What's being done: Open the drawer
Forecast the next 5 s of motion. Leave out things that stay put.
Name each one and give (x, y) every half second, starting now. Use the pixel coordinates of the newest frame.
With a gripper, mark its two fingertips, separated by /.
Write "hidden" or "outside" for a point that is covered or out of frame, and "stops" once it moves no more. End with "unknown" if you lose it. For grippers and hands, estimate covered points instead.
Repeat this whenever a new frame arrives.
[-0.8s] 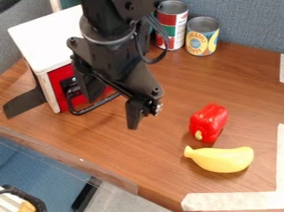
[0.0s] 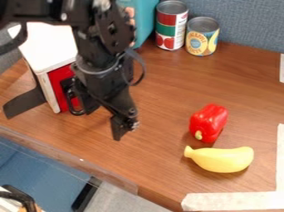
red drawer with black handle: (68, 65) (68, 65) (68, 65) (68, 65) (71, 68) (75, 74) (83, 87) (90, 96) (91, 98) (93, 101) (95, 102)
black robot gripper: (89, 113)/(117, 139) (89, 108)/(114, 133) (90, 104)/(111, 128) (90, 100)/(109, 122) (97, 109)/(108, 123) (107, 123)/(111, 129) (117, 138)/(121, 144) (124, 148)/(130, 155) (119, 142)/(132, 157) (113, 135)/(134, 159) (110, 132)/(136, 160)

